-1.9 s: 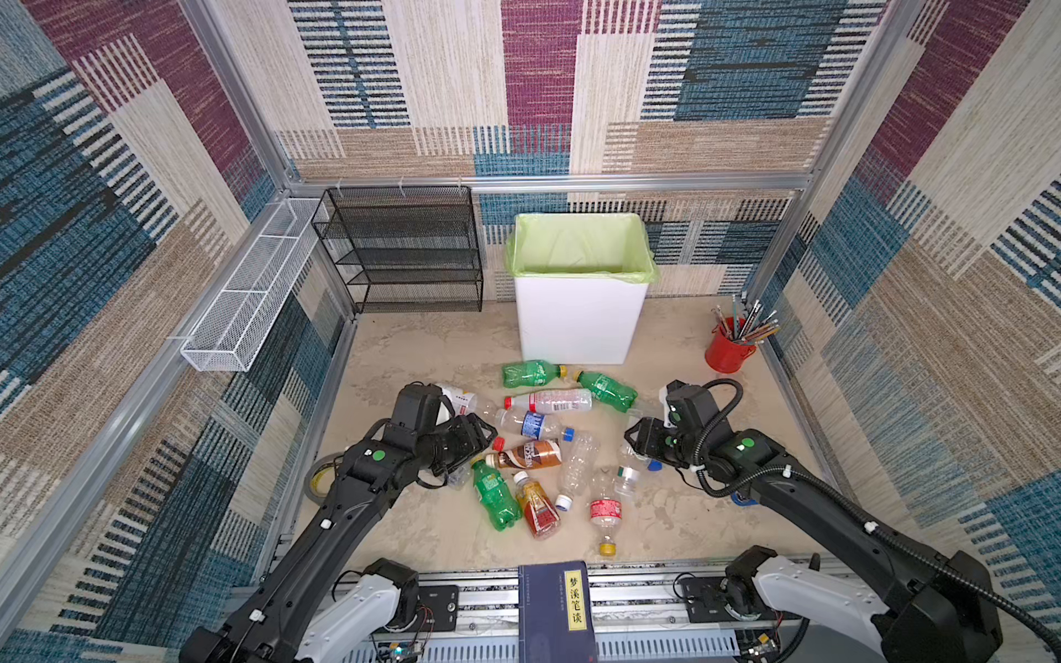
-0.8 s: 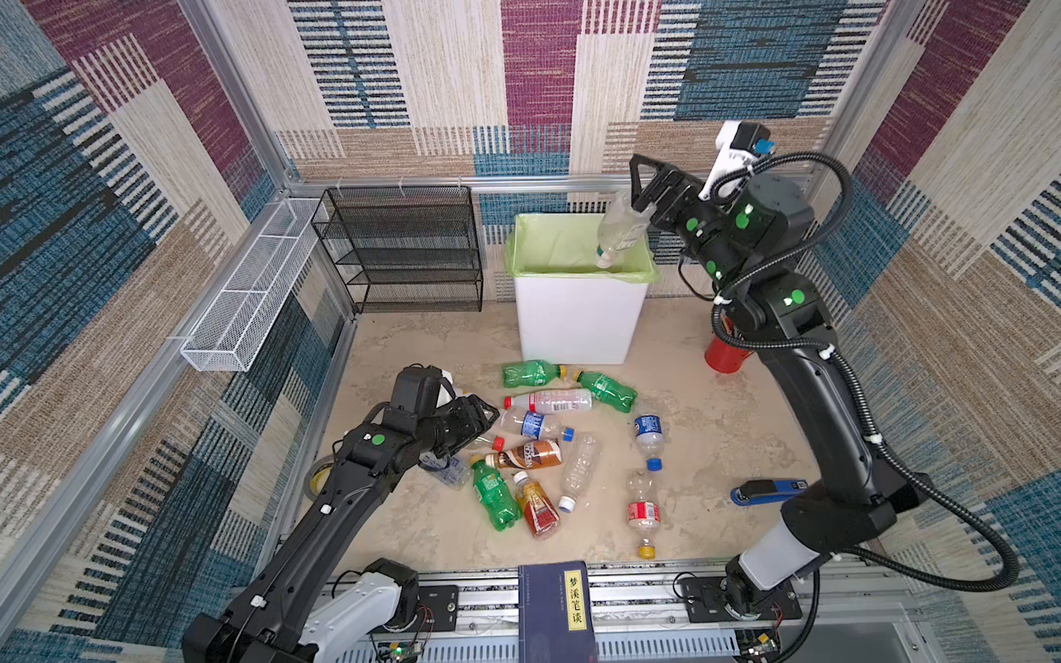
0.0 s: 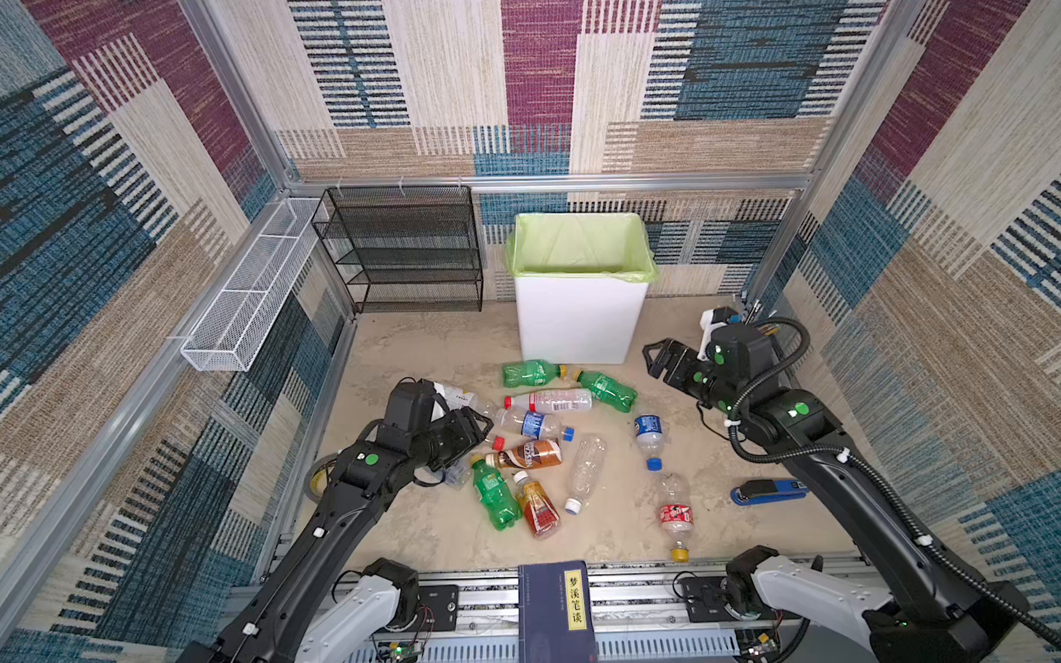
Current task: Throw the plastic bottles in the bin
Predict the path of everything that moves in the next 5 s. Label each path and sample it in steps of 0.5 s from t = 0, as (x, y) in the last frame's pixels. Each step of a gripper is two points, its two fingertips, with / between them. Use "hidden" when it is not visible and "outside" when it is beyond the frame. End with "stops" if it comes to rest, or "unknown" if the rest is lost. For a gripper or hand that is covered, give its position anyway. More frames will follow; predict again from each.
red-label bottle with yellow cap: (675, 515) (680, 515) (675, 515) (676, 515) (679, 515) (677, 515) (672, 512) (659, 506) (642, 495) (620, 383) hidden
left gripper: (469, 408)/(492, 424) (462, 424)/(484, 443) (462, 435)/(483, 453) (464, 437)/(484, 456) (466, 438)/(486, 456) (467, 438)/(487, 456) (467, 438)/(489, 456) (467, 436)/(489, 453) (467, 433)/(489, 451) (466, 426)/(487, 444) (462, 425)/(483, 443)
right gripper: (645, 348)/(653, 375) (663, 411)/(652, 436) (676, 439)/(664, 469) (669, 456)/(662, 486) (663, 488)/(692, 504) (662, 495)/(693, 507) (659, 494)/(687, 505) (647, 489)/(674, 499) (631, 480)/(656, 491) (613, 367)/(637, 382) (637, 219)/(656, 256)

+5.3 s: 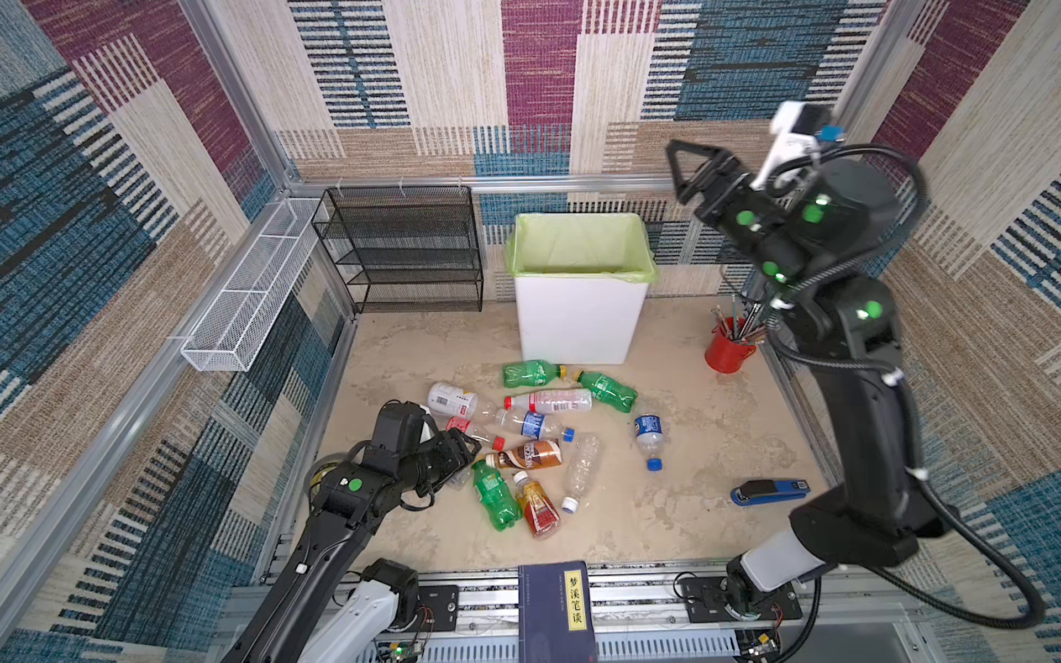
clear bottle with blue cap: (441, 466) (441, 466) (441, 466) (441, 466) (441, 466) (440, 464) (440, 462) (447, 439) (460, 403) (511, 350) (578, 282)
left gripper: (459, 429)/(481, 446) (456, 436)/(476, 454) (433, 457)/(451, 474) (421, 462)/(441, 479) (443, 448)/(428, 476) (445, 450)/(429, 477) (447, 452)/(430, 478) (448, 439)/(450, 456) (449, 417)/(480, 419) (490, 330)/(523, 325) (544, 201)/(576, 194)
right gripper: (670, 143)/(683, 201) (653, 322)/(666, 355) (630, 414)/(642, 431) (612, 414)/(632, 431) (613, 408)/(632, 426) (613, 407)/(632, 425) (613, 406)/(632, 425) (615, 400)/(633, 418) (617, 390)/(635, 408) (620, 387)/(638, 406) (626, 386)/(642, 406)

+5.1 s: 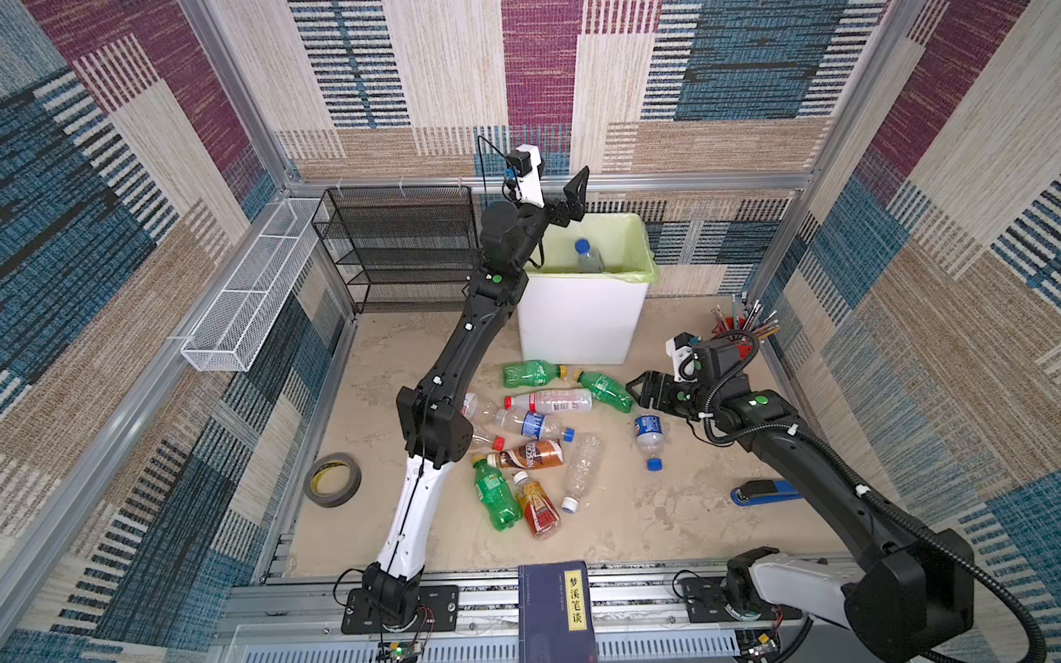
clear bottle with blue cap: (592, 269) (560, 282) stops
blue-label bottle with blue cap: (648, 434) (648, 434) (648, 434) (648, 434) (648, 435) (651, 437) (660, 441) (676, 432) (700, 397) (659, 272) hidden
left gripper: (555, 176)/(587, 167) (494, 141)/(549, 164) (454, 335)/(492, 340) (443, 390)/(476, 386) (434, 413)/(465, 406) (437, 423)/(466, 416) (447, 421)/(476, 416) (455, 417)/(485, 413) (461, 409)/(491, 404) (462, 396)/(492, 390) (457, 390)/(487, 383)
right gripper: (627, 386)/(643, 406) (628, 391)/(645, 411) (640, 411)/(653, 429) (637, 426)/(662, 436) (636, 428)/(662, 435) (641, 430)/(664, 438) (649, 435)/(672, 446) (666, 430)/(687, 443) (690, 399)/(710, 414) (680, 233)/(691, 271) (682, 202)/(687, 250)

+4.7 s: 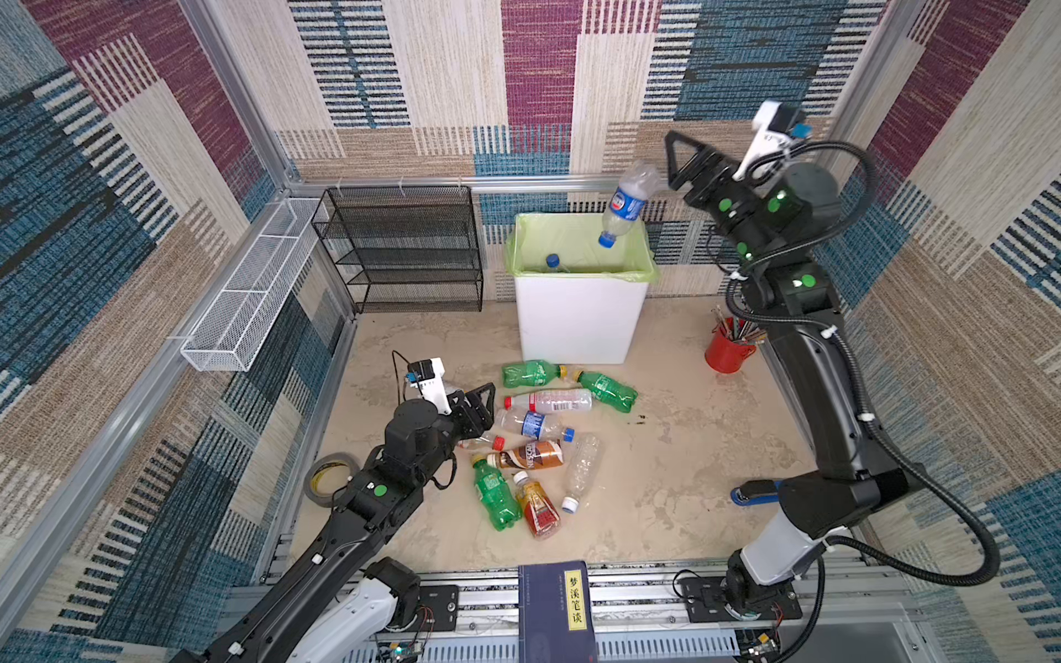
green bottle with yellow cap: (496, 494) (496, 494) (496, 494) (496, 494) (496, 494) (496, 494) (495, 496) (492, 496) (488, 474) (495, 406) (546, 307)
left gripper: (462, 390)/(492, 383) (453, 390)/(484, 383) (448, 414)/(477, 409) (449, 429)/(470, 437) (465, 477)/(491, 473) (472, 498)/(506, 482) (475, 506)/(510, 487) (474, 505)/(506, 489) (472, 479)/(502, 468) (478, 416)/(513, 409) (508, 289)/(551, 281)
right gripper: (670, 134)/(675, 187) (690, 247)/(695, 292) (654, 370)/(667, 394) (628, 428)/(648, 443) (624, 439)/(643, 455) (622, 439)/(643, 457) (623, 438)/(643, 456) (625, 437)/(645, 455) (629, 436)/(649, 454) (632, 431)/(652, 450) (635, 421)/(653, 439)

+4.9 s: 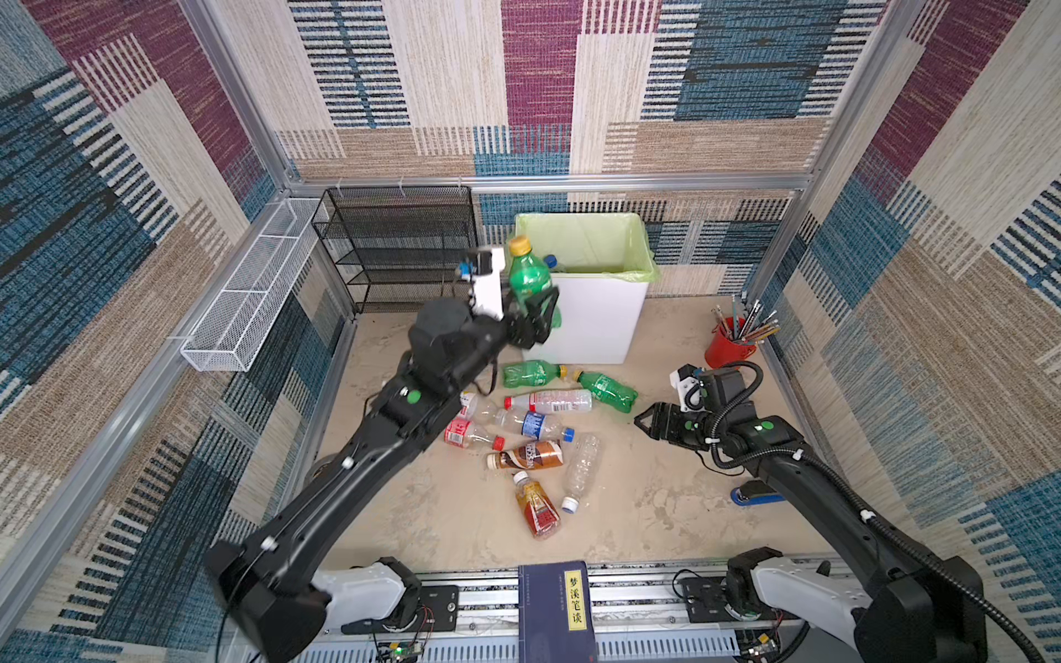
green bottle with yellow cap: (534, 285) (595, 393) (633, 457) (636, 455) (638, 453) (638, 449) (647, 439) (659, 391) (605, 239) hidden hidden
green bottle with yellow cap: (605, 390) (627, 383) (646, 384) (662, 396) (673, 405) (677, 409) stops
green bottle with yellow cap: (532, 373) (517, 371) stops
left gripper: (516, 298)/(557, 288) (479, 250)/(528, 251) (456, 254)/(505, 259) (453, 336)/(492, 333) (449, 390)/(481, 381) (443, 398)/(475, 388) (445, 397)/(476, 388) (451, 392)/(482, 383) (453, 378)/(484, 366) (428, 391)/(459, 378) (433, 408)/(464, 398)
right gripper: (635, 419)/(653, 438) (634, 427)/(652, 443) (632, 437)/(652, 446) (630, 451)/(653, 446) (628, 458)/(653, 448) (627, 457)/(652, 452) (634, 449)/(660, 449) (644, 404)/(672, 409) (603, 220)/(618, 250) (688, 242)/(693, 285) (670, 393)/(686, 416)

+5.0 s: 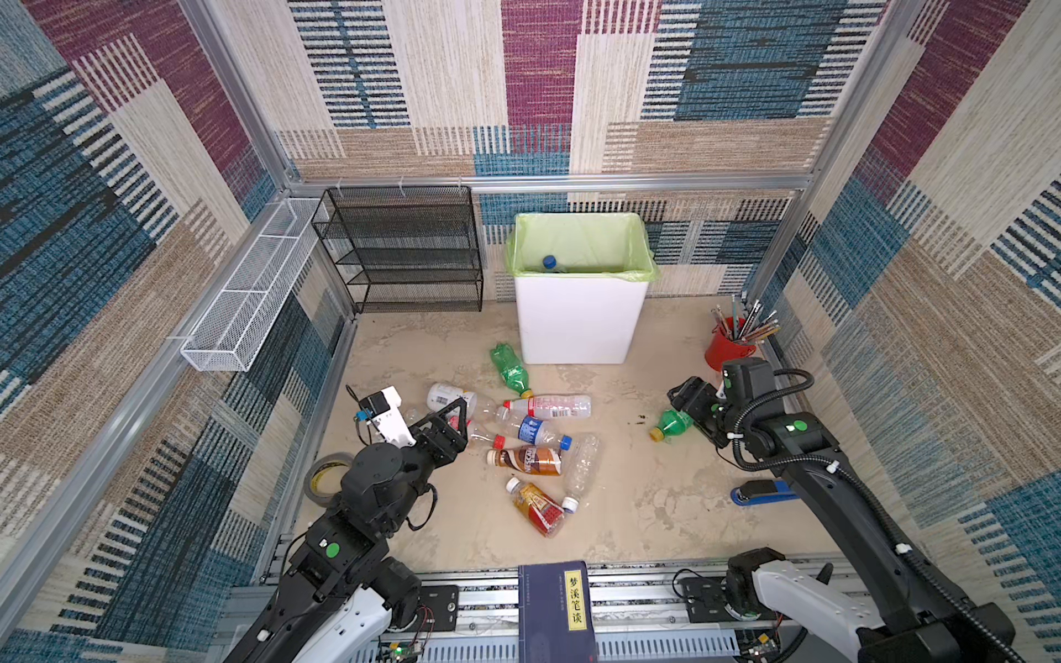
green bottle with yellow cap: (681, 416) (681, 416) (681, 416) (682, 418) (684, 419) (665, 429) (669, 424) (686, 400) (682, 276) (620, 243) (592, 266)
left gripper: (433, 408)/(464, 398) (447, 411)/(477, 404) (453, 413)/(482, 406) (450, 413)/(479, 405) (448, 414)/(477, 407) (452, 412)/(481, 406) (458, 409)/(488, 405) (463, 408)/(493, 404) (465, 403)/(495, 398) (460, 394)/(491, 389) (449, 408)/(480, 401)
right gripper: (670, 393)/(686, 416) (673, 396)/(695, 423) (674, 399)/(697, 427) (674, 402)/(695, 429) (677, 406)/(695, 427) (654, 419)/(675, 437) (657, 417)/(678, 435) (674, 396)/(694, 415) (667, 271)/(688, 296) (664, 212)/(676, 246) (660, 301)/(671, 330)

